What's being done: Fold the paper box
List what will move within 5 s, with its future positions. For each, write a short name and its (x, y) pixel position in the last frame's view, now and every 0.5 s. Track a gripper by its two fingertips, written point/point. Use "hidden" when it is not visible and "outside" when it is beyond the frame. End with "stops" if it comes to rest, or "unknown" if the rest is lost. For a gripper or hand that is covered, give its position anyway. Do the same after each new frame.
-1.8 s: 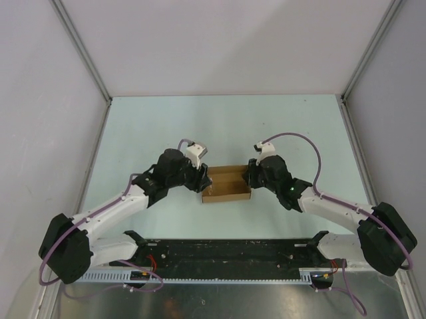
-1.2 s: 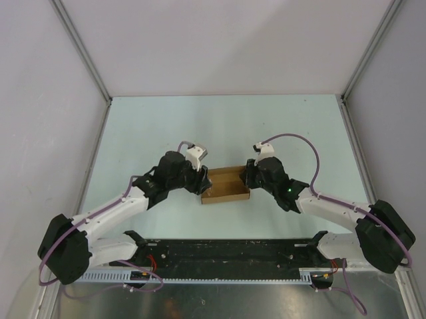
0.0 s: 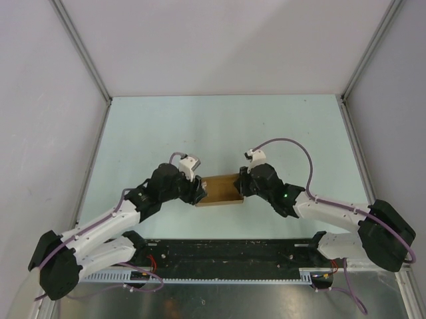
brown cardboard box: (219, 190) (218, 195) (217, 199) (218, 199) (220, 199) (222, 200) stops
robot's left gripper: (199, 188)/(207, 193) (198, 194)/(206, 199) (196, 199)/(204, 203) (197, 199)/(205, 203) (197, 202)/(205, 206) (201, 209)/(208, 214) (199, 213)/(208, 218) (190, 215)/(203, 216) (186, 199)/(197, 203) (181, 195)/(192, 199) (181, 195)/(192, 199)
robot's right gripper: (234, 183)/(238, 182) (233, 192)/(238, 190) (236, 198)/(244, 195) (238, 197)/(250, 191) (241, 196)/(254, 190) (247, 192)/(260, 186) (248, 191)/(261, 185) (249, 191)/(262, 184) (250, 179)/(262, 173) (241, 191)/(248, 167) (230, 194)/(227, 171)

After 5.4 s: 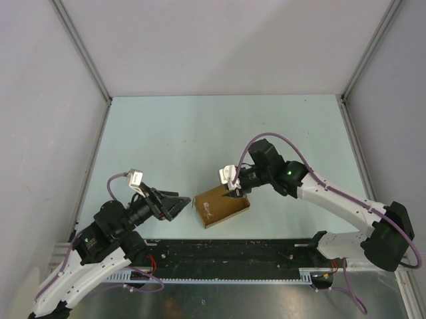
brown cardboard box: (222, 203) (222, 203) (223, 196) (227, 185) (230, 178) (230, 178) (230, 178) (230, 178) (230, 178) (230, 178) (230, 184)
robot's left gripper: (179, 193)/(190, 197) (179, 194)/(190, 198) (179, 195)/(190, 198) (178, 195)/(190, 198) (177, 195)/(190, 197) (167, 174)/(187, 175) (165, 150)/(183, 149) (186, 155)/(186, 155) (194, 169)/(194, 169) (205, 174)/(205, 174) (207, 183)/(207, 183)
robot's right gripper: (222, 194)/(219, 182) (221, 186)/(220, 180) (224, 177)/(224, 177) (231, 163)/(231, 163) (230, 164)/(231, 152) (245, 124)/(255, 115) (294, 120)/(300, 121) (285, 144)/(285, 144) (268, 160)/(268, 160) (259, 170)/(259, 170) (254, 180)/(254, 180)

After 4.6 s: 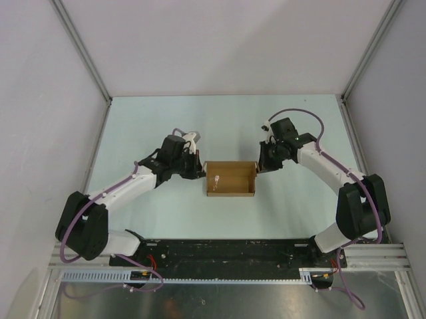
brown cardboard box: (230, 178) (230, 185) (230, 185) (230, 185) (230, 185) (230, 185) (230, 186) (230, 188) stops
robot's left gripper: (206, 175)/(206, 175) (207, 186)/(207, 186) (199, 195)/(199, 195) (186, 174)/(194, 174) (195, 165)/(209, 165) (199, 174)/(212, 175) (200, 182)/(213, 183) (201, 186)/(213, 187) (201, 188)/(213, 189) (202, 188)/(214, 189) (194, 189)/(207, 190)
robot's right gripper: (257, 172)/(257, 172) (254, 182)/(254, 182) (261, 184)/(261, 184) (269, 162)/(278, 162) (247, 162)/(260, 162) (247, 172)/(260, 173) (249, 178)/(261, 180) (251, 182)/(263, 183) (252, 185)/(265, 185) (252, 185)/(265, 185) (253, 181)/(267, 181)

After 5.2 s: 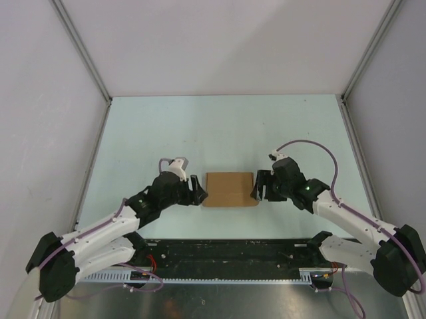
robot's left gripper: (193, 192)/(207, 194) (201, 198)/(215, 200) (202, 199)/(216, 201) (201, 200)/(215, 201) (205, 199)/(218, 201) (207, 200)/(218, 201) (208, 200)/(218, 201) (211, 199)/(217, 200) (207, 200)/(217, 202) (204, 199)/(216, 203) (207, 197)/(219, 200)
robot's right gripper: (252, 195)/(266, 195) (248, 197)/(262, 198) (246, 198)/(260, 198) (245, 198)/(258, 198) (244, 198)/(255, 198) (244, 199)/(254, 199) (246, 200)/(253, 200) (246, 200)/(253, 200) (245, 198)/(256, 198) stops

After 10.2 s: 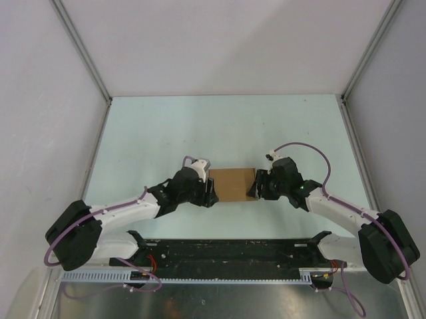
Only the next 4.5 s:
robot's left gripper: (207, 195)/(218, 198) (208, 197)/(217, 199) (208, 197)/(217, 200) (208, 197)/(217, 200) (209, 198)/(216, 200) (206, 194)/(216, 197) (202, 188)/(213, 191) (204, 171)/(213, 174) (213, 159)/(219, 161) (197, 180)/(207, 183)
robot's right gripper: (248, 194)/(257, 194) (249, 194)/(255, 194) (250, 196)/(255, 196) (250, 195)/(254, 195) (250, 193)/(254, 193) (249, 192)/(255, 191) (248, 184)/(259, 183) (253, 179)/(263, 179) (257, 181)/(268, 180) (249, 175)/(260, 175)

